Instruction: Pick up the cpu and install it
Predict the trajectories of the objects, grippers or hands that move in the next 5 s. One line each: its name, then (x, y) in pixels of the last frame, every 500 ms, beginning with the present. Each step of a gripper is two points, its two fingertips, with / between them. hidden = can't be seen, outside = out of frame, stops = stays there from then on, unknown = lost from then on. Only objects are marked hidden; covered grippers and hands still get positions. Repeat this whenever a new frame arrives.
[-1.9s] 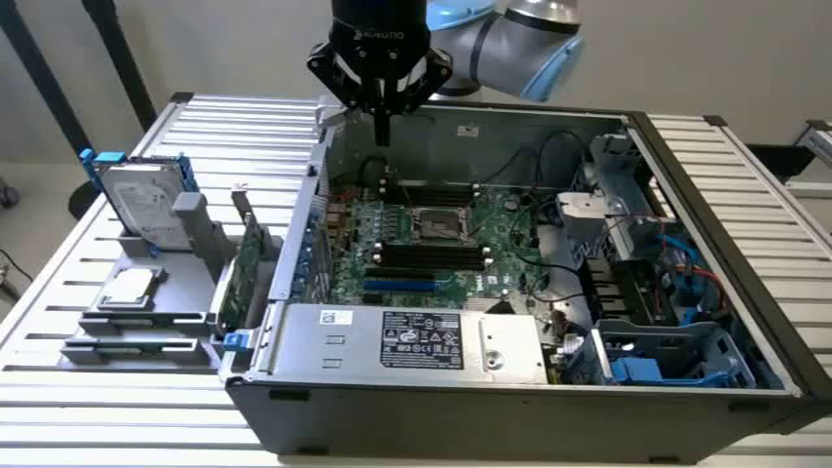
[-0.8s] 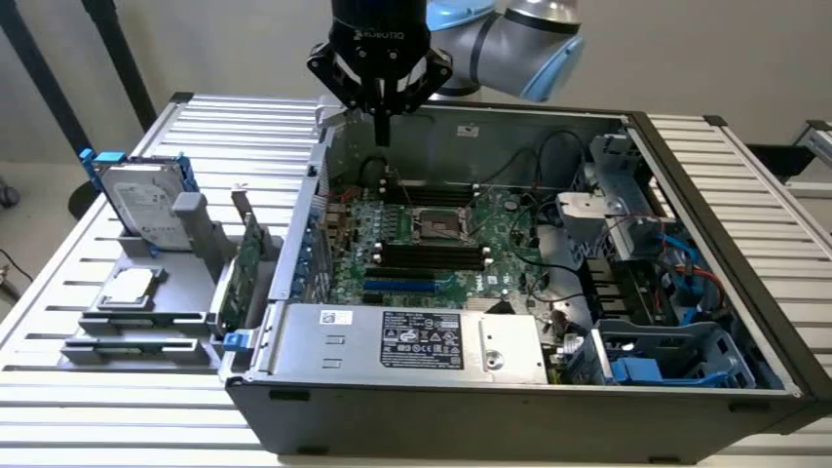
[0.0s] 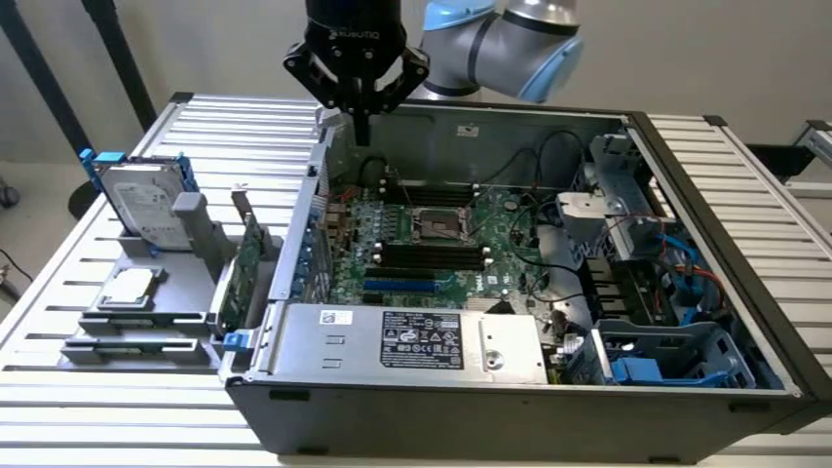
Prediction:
gripper: (365, 139)/(365, 139) (343, 139)/(343, 139) (321, 140)/(321, 140) (299, 141)/(298, 141) (276, 142)/(276, 142) (254, 144)/(253, 144) (232, 145)/(231, 145) (210, 147)/(210, 147) (188, 148)/(188, 148) (166, 150)/(166, 150) (145, 152)/(144, 152)

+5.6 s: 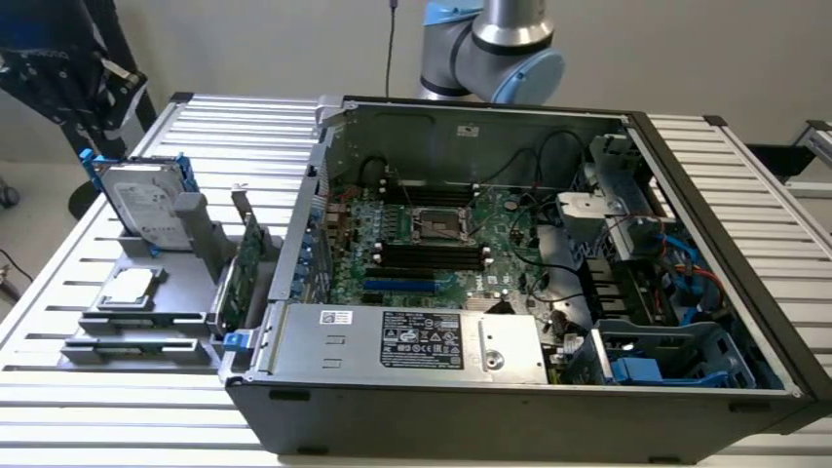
gripper: (118, 154)/(118, 154) (97, 156)/(97, 156) (84, 156)/(83, 156) (84, 156)/(83, 156) (84, 156)/(83, 156) (86, 156)/(80, 156) (97, 157)/(70, 155) (107, 162)/(64, 159) (113, 169)/(65, 166) (117, 175)/(69, 174) (120, 182)/(72, 182)

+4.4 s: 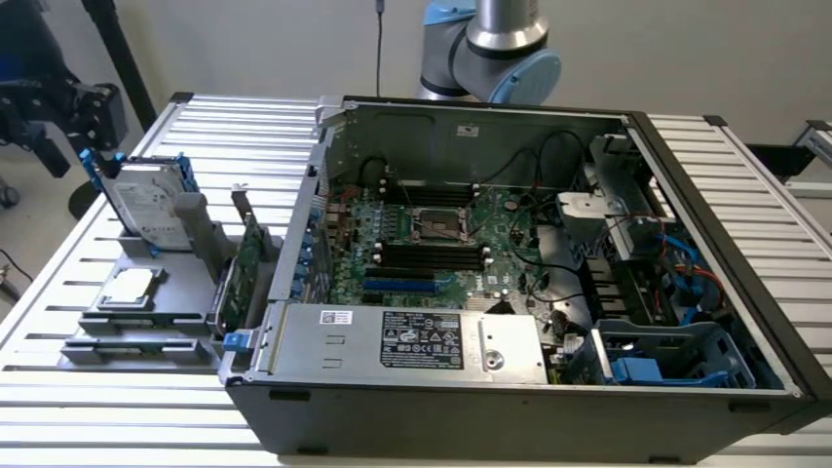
gripper: (116, 174)/(68, 173) (120, 180)/(71, 180) (122, 188)/(74, 188) (123, 198)/(76, 198) (122, 211)/(74, 211) (120, 224)/(72, 225) (120, 236)/(72, 236) (122, 244)/(74, 245) (124, 252)/(77, 252) (127, 258)/(81, 258) (132, 262)/(82, 263)

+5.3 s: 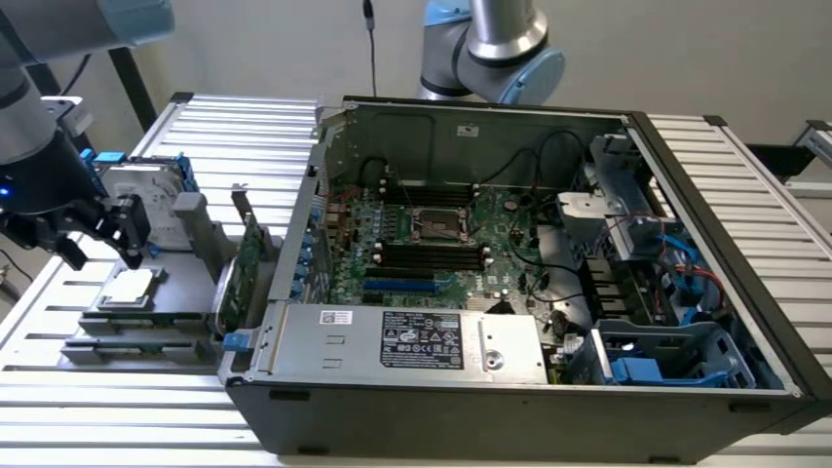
gripper: (136, 265)/(83, 266) (139, 270)/(88, 271) (143, 275)/(92, 275) (147, 278)/(97, 278) (149, 281)/(101, 280) (150, 282)/(102, 281) (151, 284)/(103, 283) stops

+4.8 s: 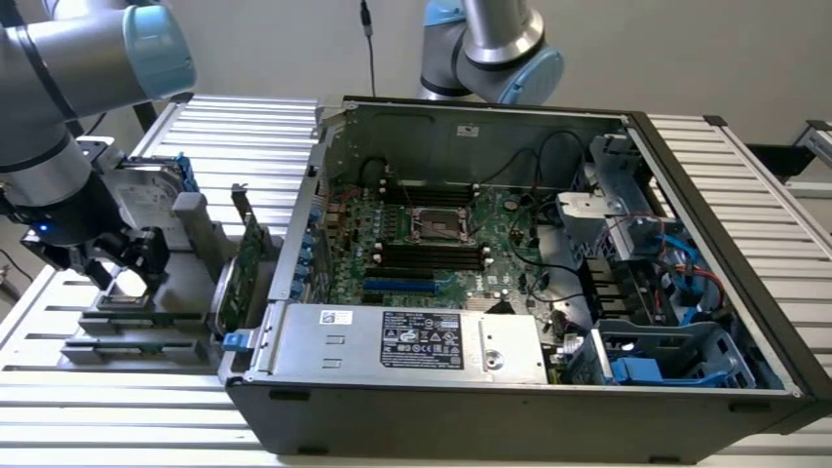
silver square CPU: (130, 286) (130, 286) (130, 286) (130, 286) (130, 286) (130, 286) (130, 286) (130, 286) (126, 282) (122, 277) (114, 266)
gripper: (155, 289)/(108, 287) (154, 289)/(108, 287) (154, 289)/(107, 287) (154, 289)/(108, 288) (154, 289)/(108, 288) (153, 289)/(110, 288) (151, 290)/(113, 289) (150, 290)/(114, 289) (149, 288)/(112, 287) (145, 283)/(108, 282) (139, 273)/(101, 272)

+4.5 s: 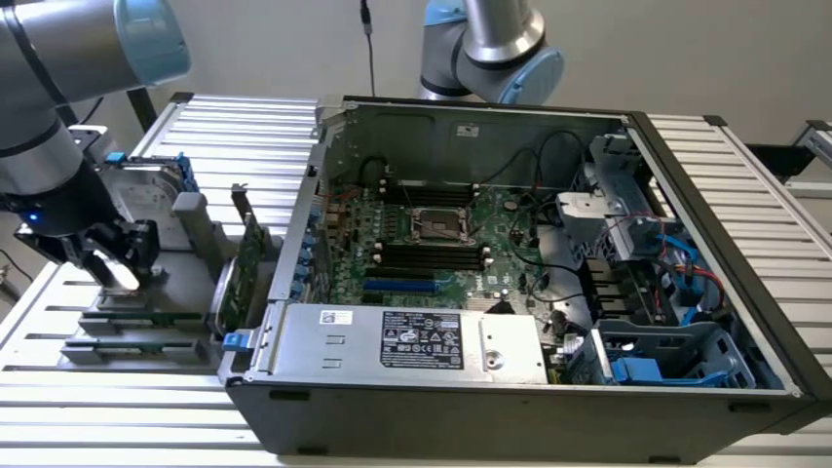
silver square CPU: (122, 277) (114, 266) (106, 254) (98, 243) (94, 228) (96, 215) (101, 201) (108, 188) (114, 175) (121, 161) (137, 153)
gripper: (145, 283)/(108, 282) (139, 273)/(101, 272) (131, 261)/(91, 260) (123, 248)/(82, 246) (119, 234)/(76, 232) (122, 219)/(78, 217) (127, 203)/(81, 202) (129, 185)/(81, 184) (135, 171)/(86, 170) (146, 161)/(96, 160) (164, 154)/(114, 153)

